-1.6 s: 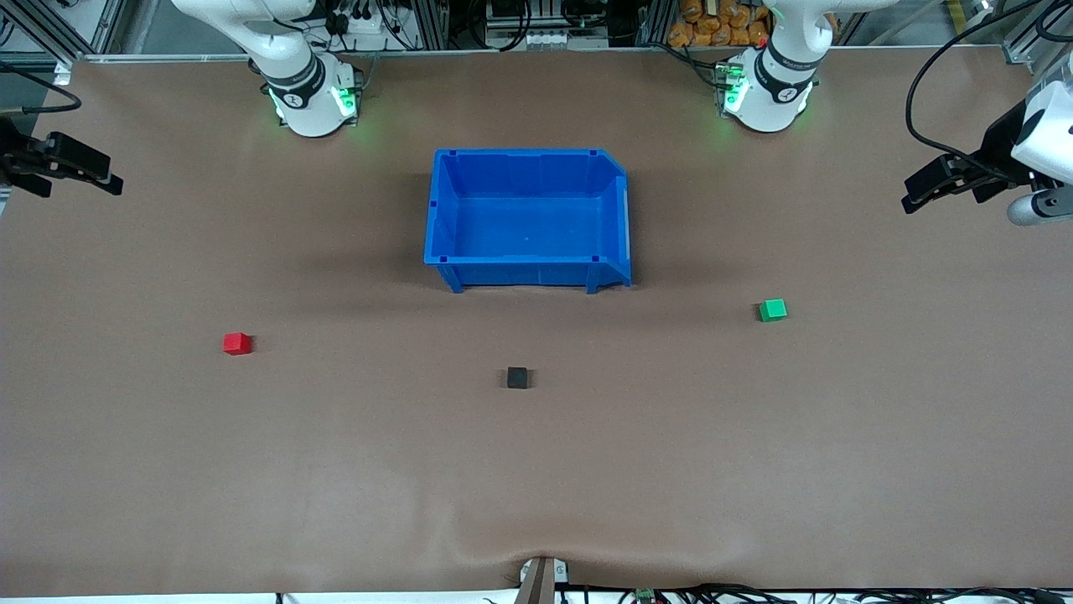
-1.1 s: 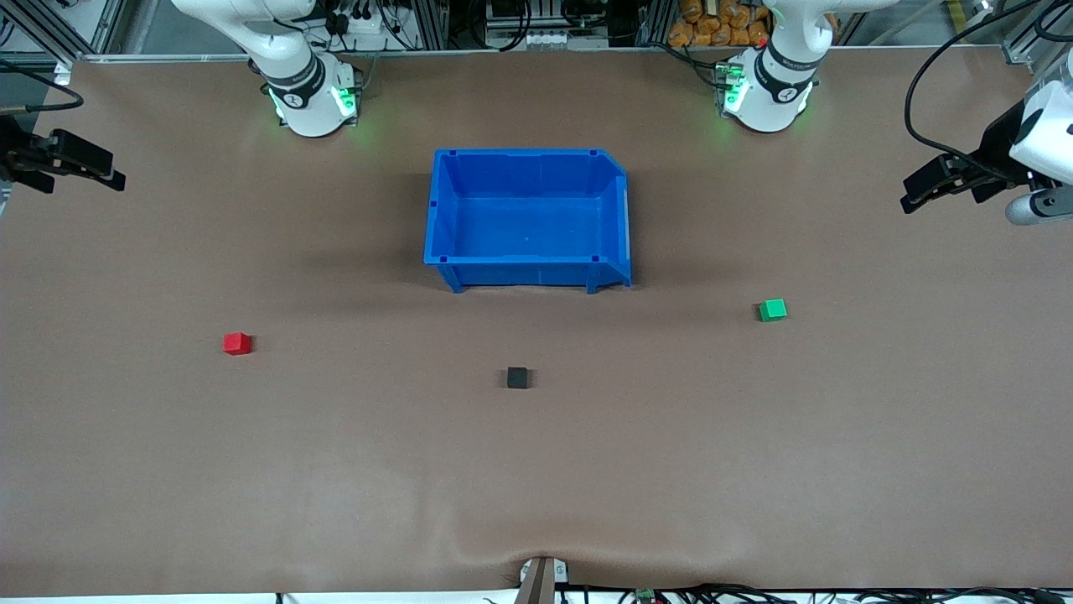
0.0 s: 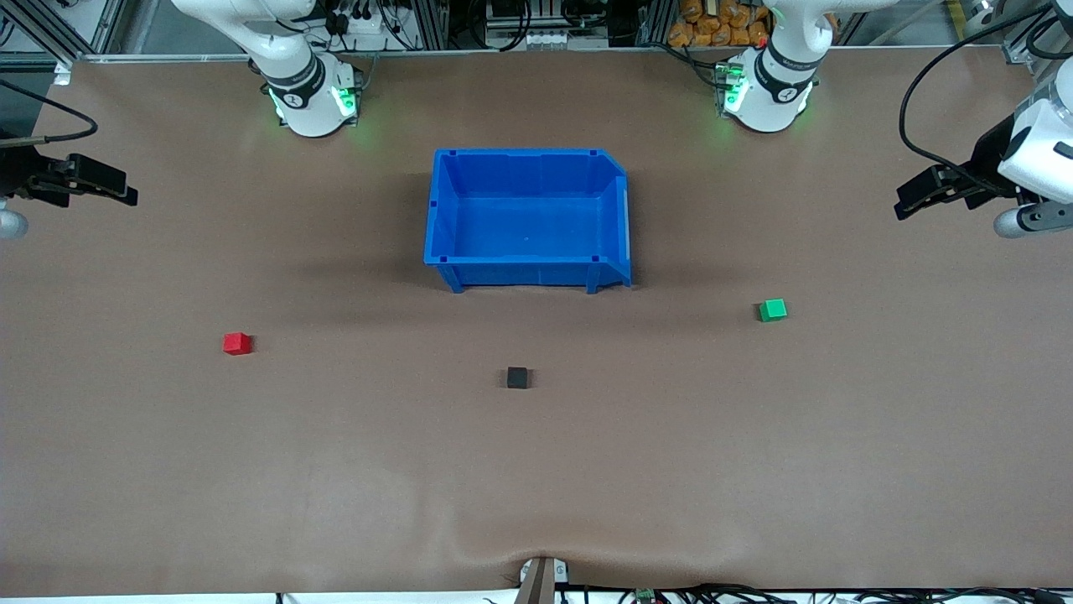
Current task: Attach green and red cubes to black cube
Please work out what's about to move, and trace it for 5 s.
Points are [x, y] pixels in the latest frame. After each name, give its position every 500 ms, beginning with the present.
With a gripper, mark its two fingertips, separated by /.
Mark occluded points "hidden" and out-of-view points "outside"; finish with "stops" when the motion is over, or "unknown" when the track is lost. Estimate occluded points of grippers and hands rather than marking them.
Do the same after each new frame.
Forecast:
robot's left gripper: [902, 220]/[968, 208] [897, 227]/[962, 216] [887, 239]/[951, 229] [866, 271]/[925, 261] [824, 311]/[875, 303] [796, 321]/[843, 314] [779, 324]/[823, 314] [776, 326]/[815, 318] [772, 326]/[805, 319] [769, 323]/[799, 317] [767, 320]/[791, 315]
robot's right gripper: [71, 199]/[134, 198] [71, 207]/[132, 208] [68, 206]/[130, 207] [72, 208]/[132, 209] [79, 214]/[139, 215] [110, 238]/[166, 240] [140, 266]/[192, 268] [154, 322]/[201, 327] [183, 351]/[227, 350] [208, 344]/[249, 338] [210, 339]/[252, 332]

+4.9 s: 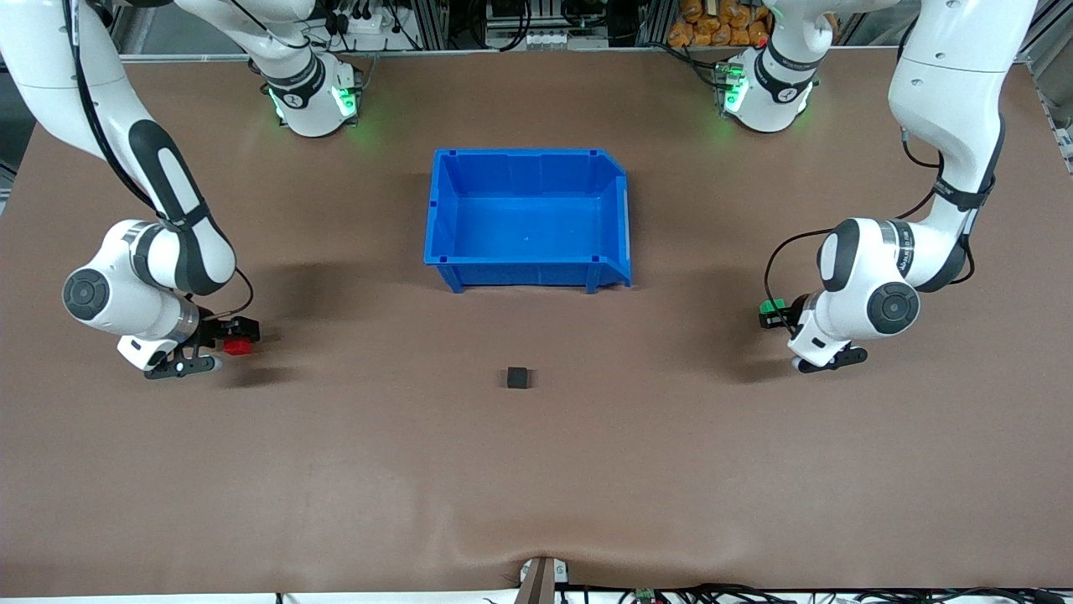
red cube: [238, 344] [235, 346] [232, 349] [227, 355] [227, 380] [320, 383] hidden hidden hidden hidden hidden
green cube: [771, 309] [755, 323] [740, 338] [722, 354] [692, 373] [662, 389] [625, 399] [611, 398] stops
robot's left gripper: [767, 321]/[793, 315] [762, 324]/[779, 319] [752, 350]/[768, 342] [722, 366]/[735, 353] [693, 385]/[702, 368] [670, 400]/[674, 381] [627, 407]/[626, 387] [610, 404]/[610, 385] stops
robot's right gripper: [210, 338]/[252, 332] [218, 339]/[247, 334] [224, 337]/[241, 335] [211, 352]/[227, 341] [208, 383]/[218, 364] [323, 389]/[327, 369] [397, 382]/[401, 363] [441, 380]/[445, 361] [472, 386]/[477, 368] [489, 388]/[494, 369] [491, 391]/[504, 350]

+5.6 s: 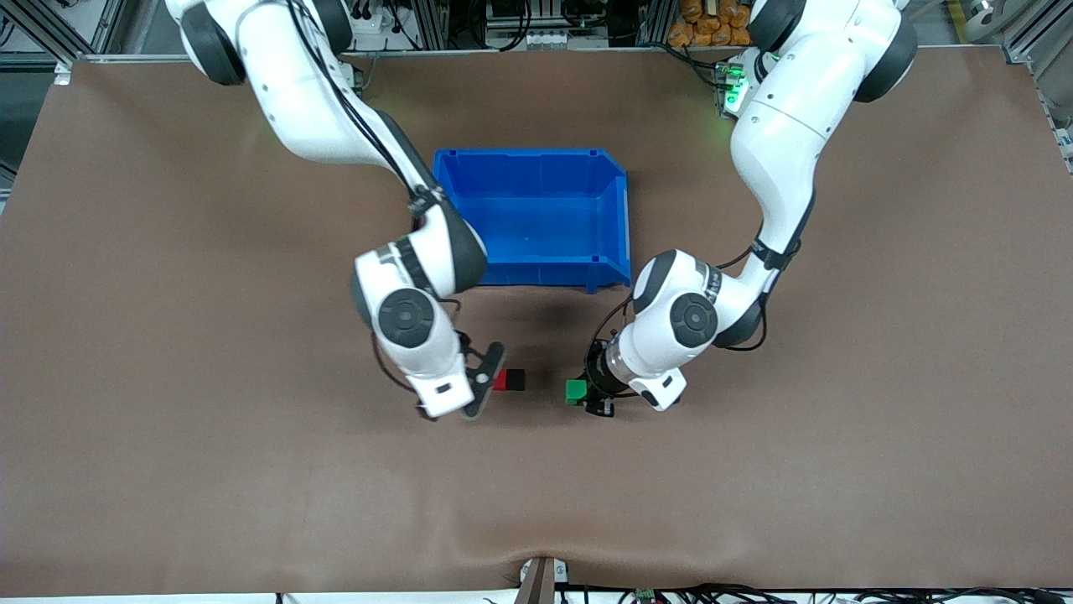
green cube: [575, 389] [550, 379] [544, 375] [540, 373] stops
robot's left gripper: [583, 398]/[582, 379] [557, 387]/[557, 369] [550, 383]/[551, 365] [545, 382]/[547, 364] [542, 381]/[543, 363] [541, 386]/[543, 359] [559, 409]/[561, 362] [653, 406]/[662, 352] [792, 346]/[814, 291] [907, 299]/[945, 253] [918, 289]/[964, 251]
robot's right gripper: [439, 404]/[459, 360] [280, 397]/[321, 351] [105, 341]/[164, 312] [60, 253]/[125, 249] [26, 195]/[94, 197] [78, 191]/[142, 198] [80, 194]/[144, 202] [73, 195]/[137, 204] stops

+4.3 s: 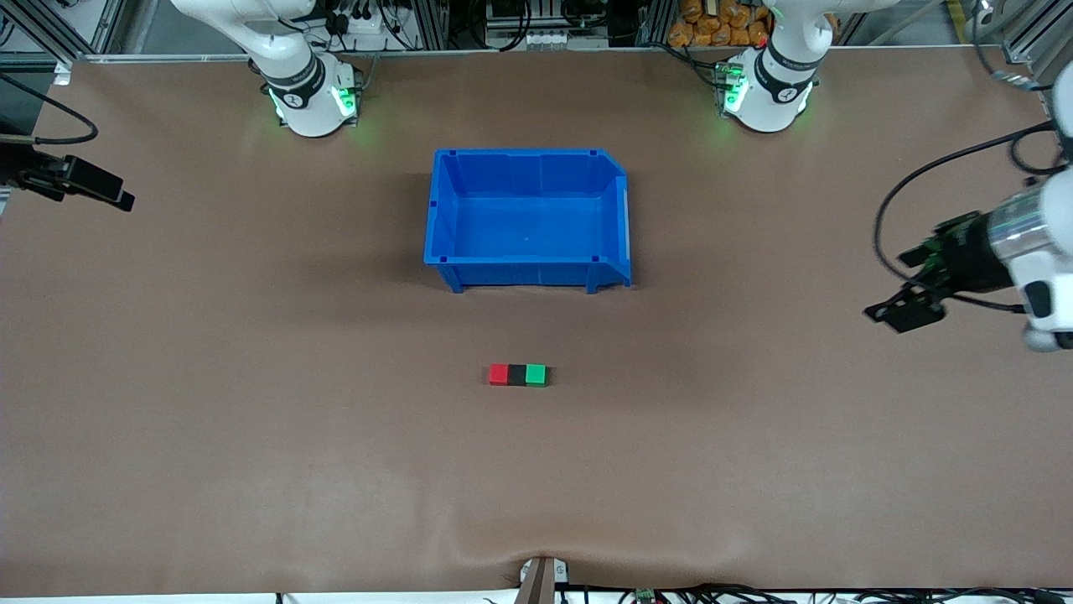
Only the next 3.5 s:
robot's left gripper: [875, 314]/[907, 263] [914, 293]/[954, 248] [918, 283]/[970, 254] [915, 263]/[974, 241] [894, 239]/[954, 219] [896, 219]/[958, 200] [886, 197]/[949, 182] [890, 197]/[957, 187]
robot's right gripper: [66, 194]/[130, 204] [67, 194]/[131, 203] [87, 195]/[152, 201] [109, 197]/[176, 199] [108, 197]/[175, 201] [103, 199]/[171, 201] [88, 200]/[156, 201] [78, 207]/[146, 207]

